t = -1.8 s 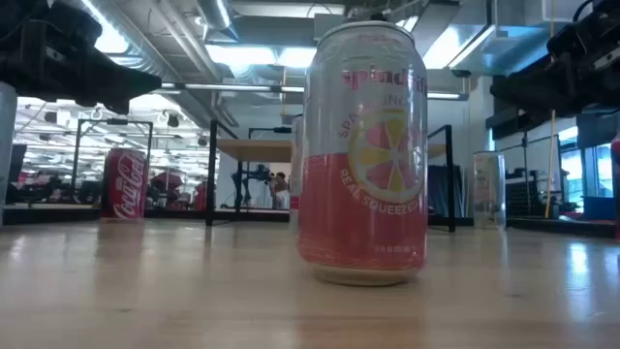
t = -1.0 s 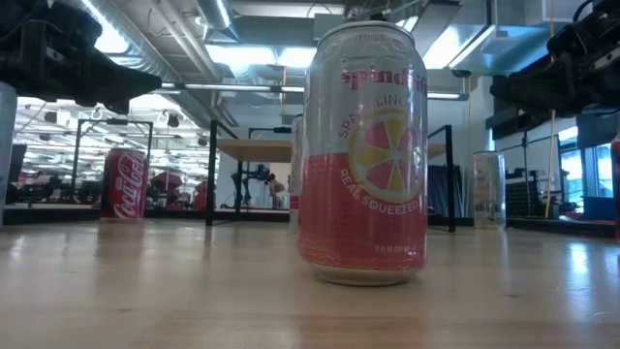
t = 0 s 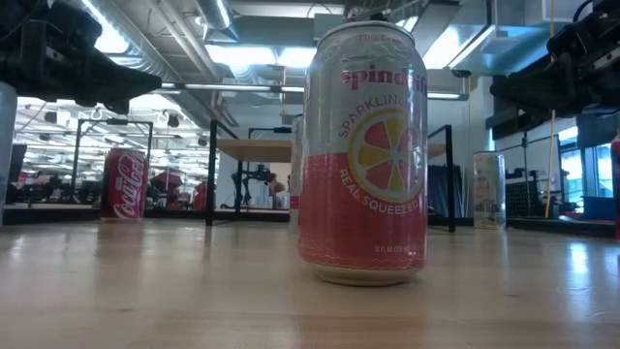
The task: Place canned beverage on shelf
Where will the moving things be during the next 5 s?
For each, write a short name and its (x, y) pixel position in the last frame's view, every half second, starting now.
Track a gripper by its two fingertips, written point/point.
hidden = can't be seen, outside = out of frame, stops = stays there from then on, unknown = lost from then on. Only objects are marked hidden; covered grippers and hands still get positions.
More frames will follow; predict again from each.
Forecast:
robot's left gripper: (161, 83)/(161, 83) (164, 65)/(164, 65) (158, 10)/(158, 10) outside outside (264, 9)/outside (314, 29)/outside (324, 70)/(349, 46) (310, 118)/(339, 102) (301, 127)/(329, 114) (295, 148)/(322, 139)
robot's right gripper: (492, 93)/(492, 93) (486, 90)/(486, 91) (479, 82)/(479, 82) (487, 52)/(487, 52) (490, 46)/(490, 46) (492, 36)/(492, 36) (488, 43)/(488, 43) (487, 46)/(487, 46) (486, 49)/(486, 49) stops

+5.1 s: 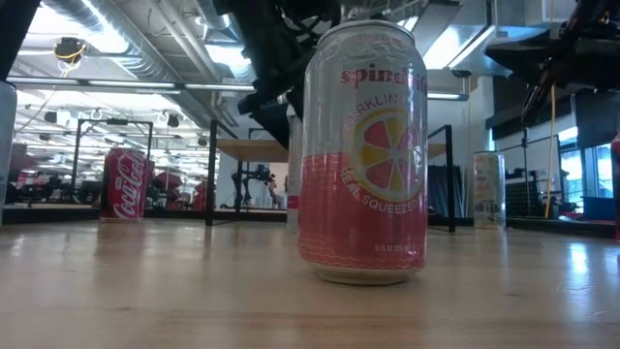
white and pink Celsius can: (310, 169) hidden (318, 37) (282, 67) (263, 92) (260, 103) (259, 105) (255, 105) stops
robot's left gripper: (293, 152)/(318, 144) (313, 127)/(324, 121) (306, 31)/(315, 18) (268, 57)/(274, 50) (254, 82)/(258, 74) (256, 97)/(259, 90) (256, 90)/(262, 82) (257, 86)/(263, 77) (254, 83)/(259, 74) (249, 56)/(255, 45) (228, 5)/outside
robot's right gripper: (485, 52)/(485, 52) (485, 52)/(485, 52) (486, 51)/(486, 51) (485, 53)/(485, 53) (484, 57)/(484, 57) (483, 60)/(483, 60) (483, 61)/(483, 61) (483, 61)/(483, 61) (483, 62)/(483, 62) (484, 50)/(484, 50) (472, 19)/(472, 19)

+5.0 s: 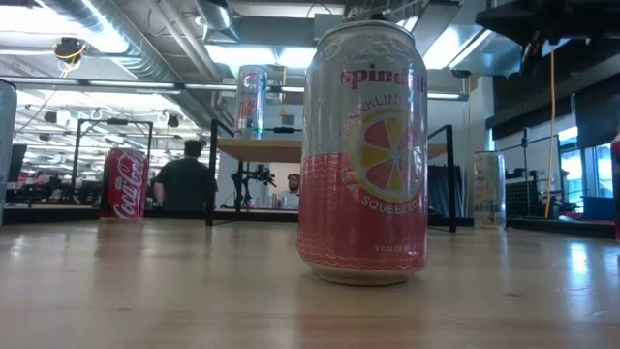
robot's left gripper: (228, 5)/outside outside outside outside outside outside outside outside outside outside outside
robot's right gripper: (472, 19)/(472, 19) outside outside outside outside outside outside outside stops

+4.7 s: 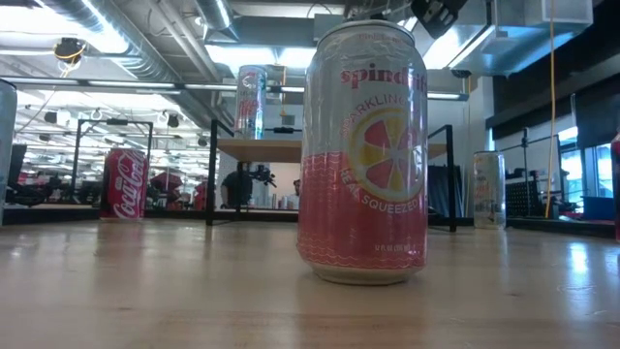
white and pink Celsius can: hidden hidden (109, 98) (128, 118) (136, 143) (142, 145) stops
robot's left gripper: outside outside (61, 27)/outside (153, 57)/(110, 33) (169, 82)/(115, 59) (185, 39)/outside outside outside outside (29, 78)/outside (81, 114)/(24, 74)
robot's right gripper: outside outside outside outside outside outside outside outside/(331, 7) outside outside/(264, 46) (152, 57)/(186, 93)

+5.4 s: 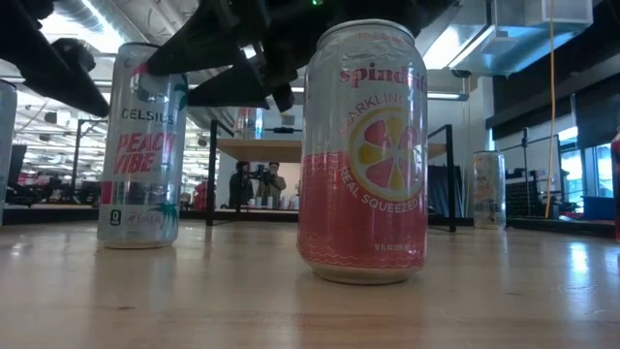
white and pink Celsius can: (144, 146) (150, 147) (159, 150) (156, 151) (153, 150) (165, 150) (177, 149) (197, 119) (241, 16) (257, 54) (248, 83)
robot's left gripper: (108, 114)/(66, 80) (128, 134)/(107, 112) (141, 141)/(130, 123) (139, 142)/(127, 127) (132, 138)/(105, 113) (144, 128)/(109, 94) (145, 122)/(107, 82) (110, 71)/outside (124, 58)/outside (136, 58)/outside (137, 56)/outside
robot's right gripper: (156, 68)/(190, 100) (162, 80)/(195, 109) (148, 94)/(184, 121) (142, 91)/(178, 118) (142, 81)/(179, 110) (140, 78)/(177, 109) (146, 83)/(176, 106) (167, 41)/(191, 68) outside (227, 24)/(238, 38) (223, 52)/(235, 63)

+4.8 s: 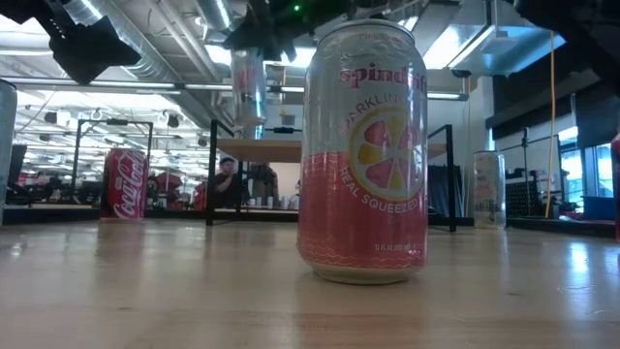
white and pink Celsius can: (249, 80) (246, 89) (245, 96) stops
pink Spindrift can: (363, 153) (363, 153) (363, 153) (363, 153) (363, 153) (363, 153) (363, 153) (363, 153) (363, 153) (363, 153) (324, 150)
robot's left gripper: (136, 58)/outside (137, 55)/outside (137, 50)/outside (138, 44)/outside (141, 41)/outside outside outside (269, 11)/outside (260, 91)/outside (271, 149)/(289, 89) (282, 154)/(304, 93)
robot's right gripper: (225, 43)/(237, 55) (223, 58)/(235, 69) (223, 66)/(236, 77) (226, 67)/(243, 77) (238, 26)/(254, 41) outside outside outside outside/(488, 80) (429, 111)/(392, 149) (357, 95)/(334, 140)

